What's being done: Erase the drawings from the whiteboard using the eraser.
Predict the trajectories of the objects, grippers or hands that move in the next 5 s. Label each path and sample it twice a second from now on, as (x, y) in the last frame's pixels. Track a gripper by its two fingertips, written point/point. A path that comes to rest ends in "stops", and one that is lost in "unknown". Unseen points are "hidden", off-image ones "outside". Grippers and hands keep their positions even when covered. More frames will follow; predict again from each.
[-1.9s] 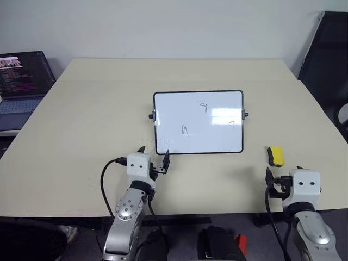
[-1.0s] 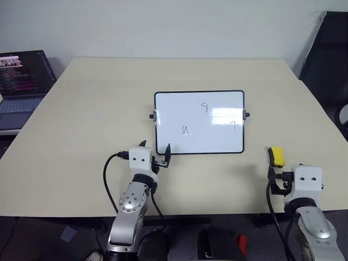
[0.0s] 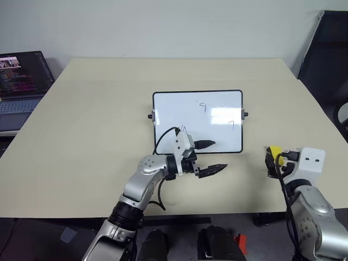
yellow and black eraser: (276, 156) (276, 156) (276, 156) (276, 156) (276, 156) (276, 156) (276, 156) (276, 156) (276, 156) (276, 156) (273, 149)
left gripper: (215, 142)/(227, 165) (221, 151)/(230, 176) (219, 150)/(228, 175) (216, 149)/(225, 173) (216, 149)/(225, 173) (213, 146)/(222, 170) (210, 144)/(220, 167) (209, 145)/(218, 167) (208, 145)/(218, 167) (208, 145)/(217, 167) (207, 141)/(217, 164)
right gripper: (268, 151)/(294, 156) (262, 153)/(290, 157) (263, 153)/(289, 157) (264, 154)/(289, 157) (264, 154)/(288, 157) (265, 153)/(289, 156) (266, 151)/(290, 155) (266, 152)/(290, 155) (265, 153)/(289, 156) (269, 154)/(282, 154) (266, 147)/(279, 147)

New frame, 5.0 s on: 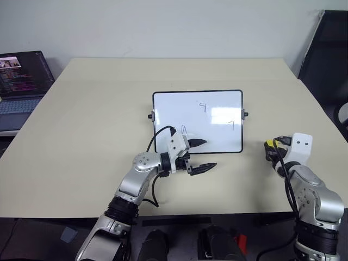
yellow and black eraser: (273, 149) (257, 128) (233, 120) (234, 125) (239, 139) (234, 134) (223, 120) (212, 106) (199, 110) (204, 108) (211, 107)
left gripper: (207, 141)/(217, 164) (197, 130)/(208, 150) (198, 128)/(209, 148) (198, 128)/(209, 148) (198, 129)/(209, 149) (193, 125)/(205, 145) (185, 118)/(198, 137) (177, 112)/(192, 129) (170, 110)/(186, 126) (174, 110)/(189, 127) (176, 110)/(191, 127)
right gripper: (266, 147)/(279, 147) (250, 127)/(263, 127) (226, 119)/(240, 118) (228, 125)/(241, 122) (233, 140)/(246, 136) (228, 135)/(240, 131) (216, 121)/(229, 117) (205, 107)/(218, 104) (193, 112)/(206, 108) (198, 110)/(211, 106) (205, 110)/(217, 105)

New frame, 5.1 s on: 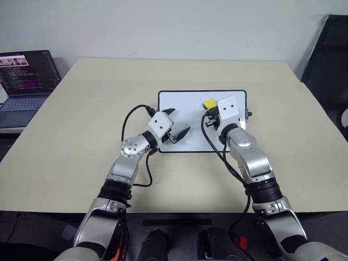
yellow and black eraser: (212, 107) (233, 99) (198, 118) (201, 120) (199, 118) (187, 121) (186, 129) (197, 144) (191, 141) (185, 138) (189, 121)
left gripper: (176, 109)/(191, 127) (175, 108)/(190, 126) (173, 109)/(188, 127) (173, 113)/(188, 130) (168, 126)/(184, 144) (161, 136)/(177, 153) (156, 130)/(174, 146) (155, 127)/(173, 143) (153, 126)/(172, 142) stops
right gripper: (206, 110)/(219, 104) (226, 101)/(239, 98) (192, 120)/(205, 115) (195, 122)/(208, 117) (193, 121)/(205, 115) (182, 125)/(193, 117) (182, 134)/(192, 126) (193, 147)/(202, 140) (187, 145)/(196, 137) (181, 142)/(190, 134) (185, 125)/(194, 117)

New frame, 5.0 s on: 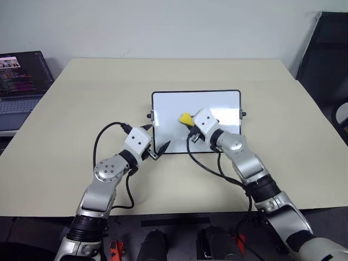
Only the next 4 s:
yellow and black eraser: (189, 121) (200, 119) (234, 130) (264, 148) (271, 154) stops
left gripper: (152, 125)/(171, 140) (160, 125)/(178, 142) (186, 129)/(198, 149) (207, 142)/(213, 164) (211, 143)/(216, 166) (211, 141)/(216, 164) (192, 140)/(203, 158) (164, 140)/(183, 151) (152, 139)/(174, 147)
right gripper: (185, 125)/(194, 117) (195, 122)/(206, 114) (228, 131)/(240, 126) (258, 148)/(271, 146) (265, 153)/(278, 151) (263, 152)/(282, 151) (264, 153)/(290, 152) (268, 160)/(294, 160) (268, 165)/(295, 165)

